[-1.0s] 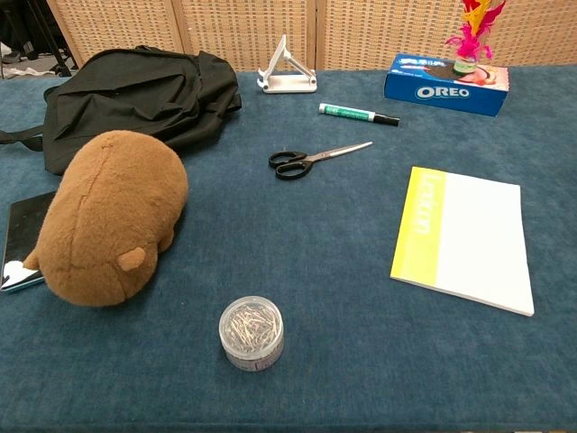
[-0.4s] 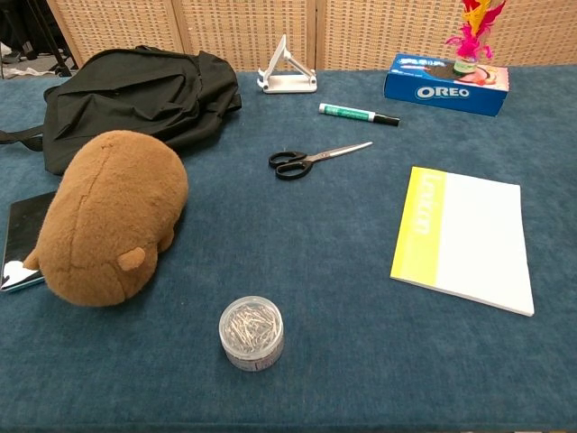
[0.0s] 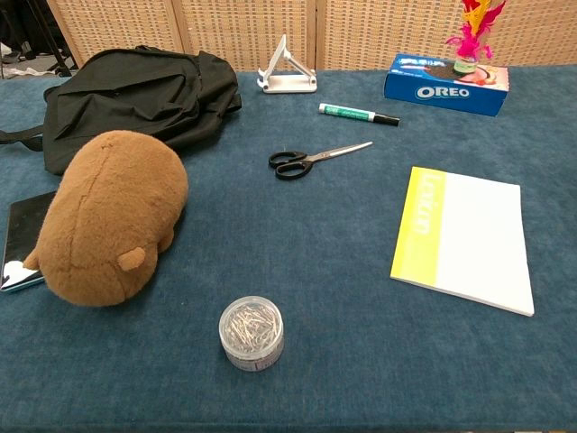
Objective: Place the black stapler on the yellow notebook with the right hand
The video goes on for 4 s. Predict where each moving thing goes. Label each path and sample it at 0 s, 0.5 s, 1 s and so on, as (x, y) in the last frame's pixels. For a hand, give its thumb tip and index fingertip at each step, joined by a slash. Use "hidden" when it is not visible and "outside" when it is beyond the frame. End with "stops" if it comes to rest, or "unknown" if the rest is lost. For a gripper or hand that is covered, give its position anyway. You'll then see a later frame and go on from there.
black stapler: hidden hidden hidden hidden (492, 127) (468, 178) (461, 216) (467, 219) (467, 219)
five-fingered robot hand: outside outside outside outside (520, 146)/(480, 117) (492, 196)/(450, 175) (494, 239)/(414, 211) (537, 208)/(425, 147) outside

